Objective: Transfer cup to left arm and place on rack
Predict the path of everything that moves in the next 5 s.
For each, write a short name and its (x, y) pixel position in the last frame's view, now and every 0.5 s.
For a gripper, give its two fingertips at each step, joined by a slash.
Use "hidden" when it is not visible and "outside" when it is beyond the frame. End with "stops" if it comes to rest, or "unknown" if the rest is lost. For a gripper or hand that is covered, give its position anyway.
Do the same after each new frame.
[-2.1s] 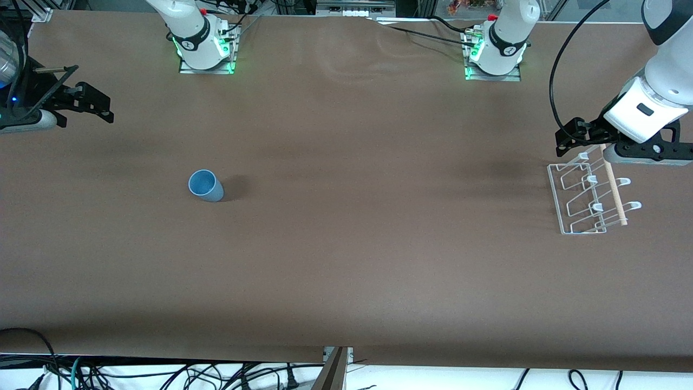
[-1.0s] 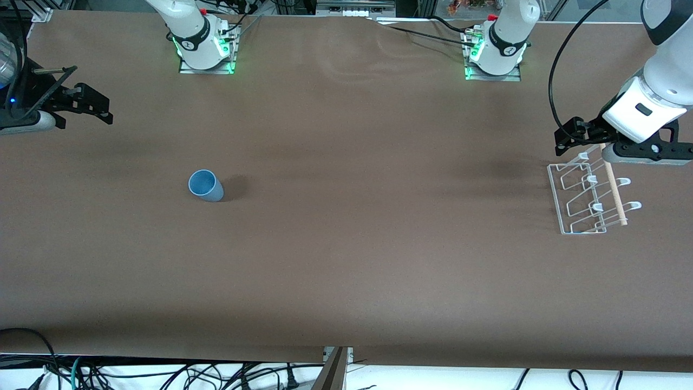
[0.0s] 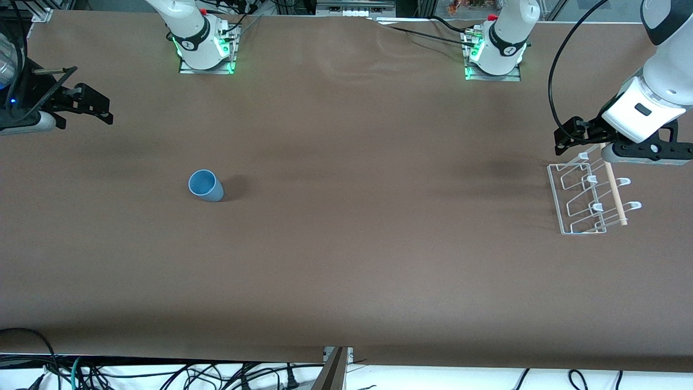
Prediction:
blue plastic cup: (206, 185) (206, 185) (206, 185) (206, 185) (206, 185) (207, 184) (208, 182) (240, 174) (304, 160) (383, 139) (417, 122)
robot's left gripper: (557, 151)/(600, 153) (557, 151)/(599, 153) (557, 151)/(599, 153) (557, 151)/(599, 153) (557, 151)/(599, 153) (557, 151)/(599, 153) (557, 151)/(599, 153) (557, 151)/(599, 153) (548, 148)/(589, 151) (523, 145)/(558, 159) (501, 139)/(518, 170)
robot's right gripper: (67, 125)/(110, 121) (79, 132)/(120, 128) (135, 176)/(167, 171) (168, 190)/(197, 185) (171, 185)/(200, 180) (180, 184)/(197, 181) (190, 183)/(192, 183) (208, 175)/(210, 175) (284, 159)/(286, 159) (373, 131)/(375, 132) (404, 114)/(406, 115)

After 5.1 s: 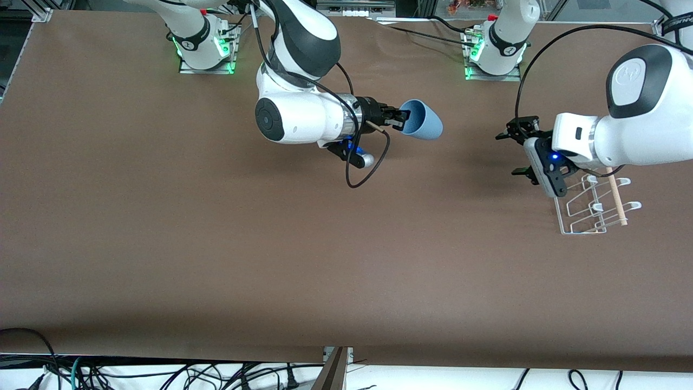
blue plastic cup: (421, 120) (422, 123) (423, 125) (421, 126) (421, 127) (419, 128) hidden hidden (585, 160) (601, 174) (604, 183)
robot's left gripper: (498, 137)/(512, 170) (469, 124)/(469, 161) (437, 119)/(434, 156) (421, 114)/(415, 146) (420, 117)/(415, 146) (422, 119)/(418, 148) (443, 125)/(439, 154) (489, 140)/(489, 168) (563, 143)/(571, 171) (604, 160)/(614, 187) (612, 174)/(621, 201)
robot's right gripper: (406, 114)/(407, 115) (409, 118)/(410, 119) (408, 119)/(410, 120) (408, 119)/(410, 120) (407, 121)/(409, 122) (350, 132)/(370, 144) (249, 123)/(281, 133) (129, 127)/(162, 133) (115, 130)/(152, 134) (107, 133)/(144, 136) (81, 138)/(120, 142)

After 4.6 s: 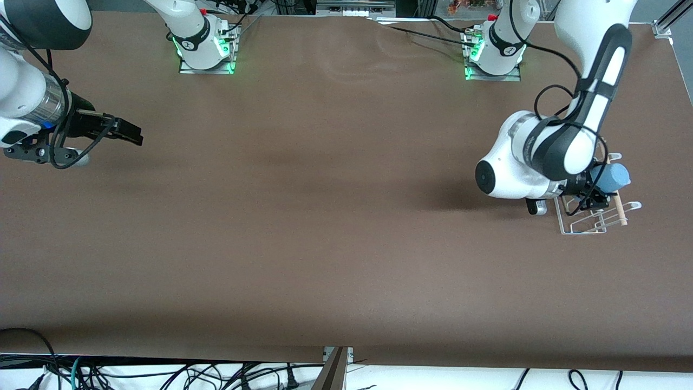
blue plastic cup: (606, 179) (603, 184) (607, 190) (609, 196) (602, 198) (592, 204) (585, 210) stops
robot's left gripper: (605, 166)/(614, 193) (609, 175)/(618, 201) (614, 183)/(621, 208) (613, 186)/(619, 210) (609, 190)/(614, 214) (602, 186)/(607, 216) (603, 183)/(612, 212) (587, 171)/(610, 197) (560, 162)/(595, 183) (552, 156)/(593, 170) (556, 155)/(599, 162)
robot's right gripper: (101, 137)/(139, 141) (74, 134)/(115, 138) (67, 126)/(109, 129) (69, 127)/(112, 129) (78, 128)/(119, 128) (76, 128)/(117, 127) (72, 130)/(114, 129) (72, 136)/(114, 136) (72, 137)/(114, 136) (72, 137)/(115, 135) (69, 142)/(113, 141)

